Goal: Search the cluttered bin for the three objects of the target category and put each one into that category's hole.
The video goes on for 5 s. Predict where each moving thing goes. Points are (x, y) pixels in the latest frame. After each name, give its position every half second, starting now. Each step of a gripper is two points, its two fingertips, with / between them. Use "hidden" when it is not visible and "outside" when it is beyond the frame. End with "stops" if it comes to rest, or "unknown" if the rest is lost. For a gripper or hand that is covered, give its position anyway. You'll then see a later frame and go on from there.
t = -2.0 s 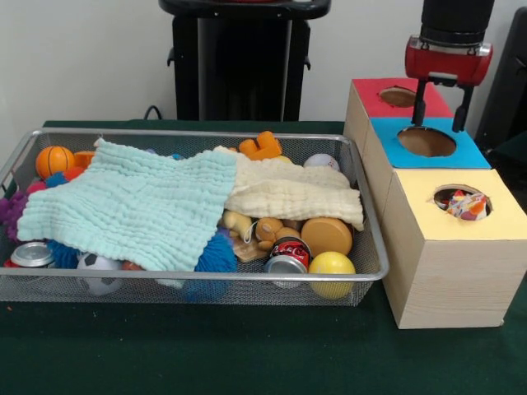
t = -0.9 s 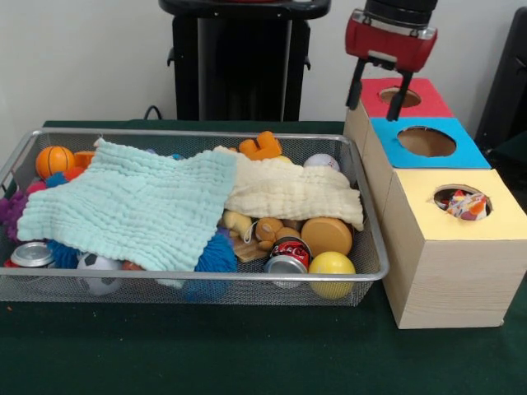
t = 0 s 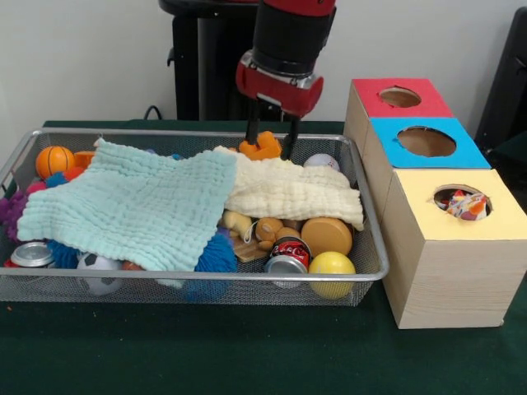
cream cloth: (288, 189) (288, 190) (291, 194) (287, 199) (278, 203) (251, 214) (233, 220) (233, 220) (236, 220) (236, 214) (236, 212)
light blue cloth: (133, 204) (133, 204) (135, 204) (132, 206) (122, 206) (109, 208) (100, 209) stops
green spiky ball: hidden hidden hidden (203, 169) (199, 170) hidden (217, 177) (216, 177) (215, 175) (211, 171) (209, 171)
black and red cola can: (288, 261) (288, 261) (288, 264) (289, 267) (290, 269) (286, 271) stops
gripper: (274, 158)/(248, 146) (274, 191)/(249, 181) (275, 206)/(249, 198) (266, 215)/(239, 207) (252, 221)/(225, 214) (213, 246)/(185, 238) (194, 252)/(165, 244) (194, 251)/(165, 244) (211, 231)/(183, 225) (241, 186)/(210, 181) (285, 168)/(253, 163)

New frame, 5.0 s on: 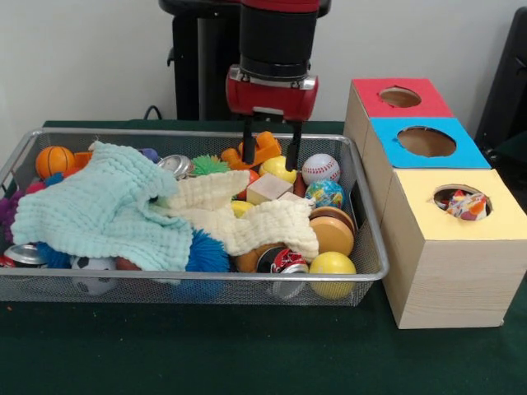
gripper: (278, 170)/(246, 165) (291, 153)/(262, 149) (278, 143)/(251, 139) (258, 143)/(232, 137) (234, 147)/(209, 141) (225, 168)/(201, 163) (220, 181)/(196, 176) (209, 187)/(184, 181) (204, 189)/(179, 184) (203, 182)/(178, 176) (197, 166)/(172, 159)

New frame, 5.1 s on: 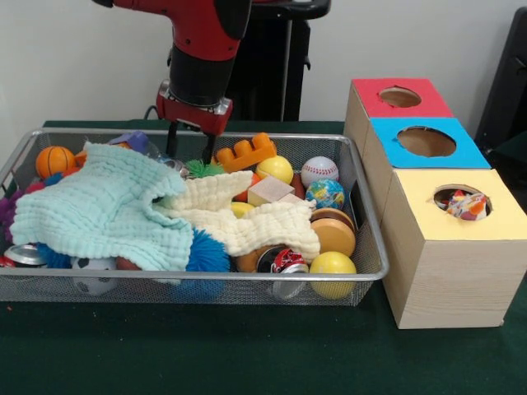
clear plastic bottle: (157, 156) (157, 156) (157, 156) (157, 156) (156, 157) hidden (159, 162) (160, 159) (161, 157) (161, 161) (161, 165)
gripper: (197, 164)/(172, 157) (196, 159)/(171, 151) (192, 160)/(167, 151) (178, 158)/(154, 148) (161, 160)/(137, 149) (156, 185)/(132, 175) (158, 196)/(135, 187) (173, 174)/(148, 164) (179, 149)/(154, 136) (172, 158)/(149, 146) (168, 172)/(145, 160)

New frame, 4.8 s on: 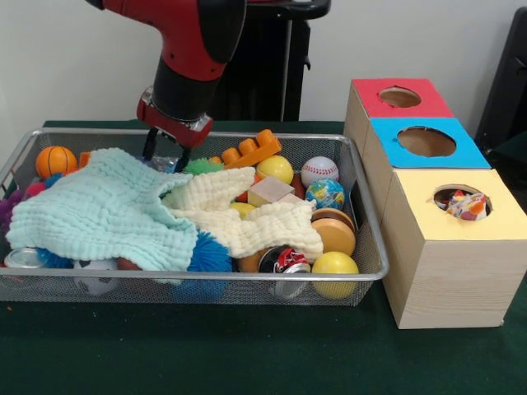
gripper: (168, 172)/(146, 160) (168, 173)/(146, 160) (178, 173)/(157, 159) (202, 147)/(182, 132) (201, 147)/(181, 133) (201, 147)/(181, 133) (188, 158)/(167, 143) (160, 167)/(140, 152) (162, 171)/(141, 156) (168, 174)/(147, 159) (169, 175)/(148, 160)

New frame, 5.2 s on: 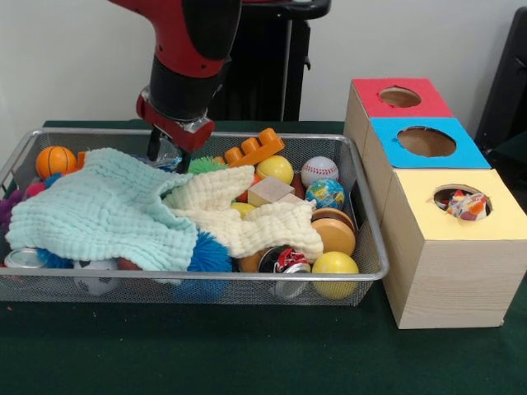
crushed silver can: hidden (173, 174) (173, 174) (173, 174) (175, 173) (179, 171) (166, 166) (166, 167) (159, 169) (156, 170) (165, 164)
gripper: (170, 175)/(149, 160) (176, 179)/(156, 164) (178, 180)/(158, 165) (180, 178)/(159, 163) (186, 172)/(165, 157) (189, 172)/(168, 157) (182, 176)/(164, 163) (171, 171)/(171, 171) (169, 172)/(169, 172) (161, 158)/(161, 158) (160, 146)/(160, 146)

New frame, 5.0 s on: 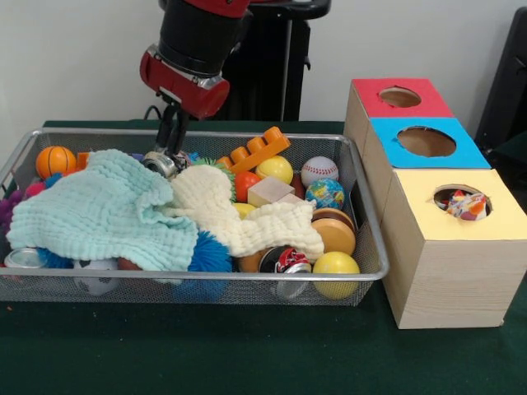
orange toy block: (256, 151) (256, 151) (256, 151) (256, 151) (256, 151) (250, 147) (233, 142) (219, 140) (206, 142) (199, 145) (198, 146)
clear plastic bottle: (170, 157) (170, 157) (170, 157) (170, 157) (170, 157) (168, 157) (161, 156) (153, 157) (154, 157) (159, 155) (161, 154)
gripper: (162, 148)/(160, 146) (181, 155)/(157, 140) (226, 144)/(201, 129) (235, 147)/(212, 133) (227, 155)/(206, 141) (215, 159)/(194, 144) (202, 162)/(181, 148) (186, 166)/(167, 151) (185, 165)/(165, 149) (201, 165)/(179, 150) (201, 169)/(180, 154)

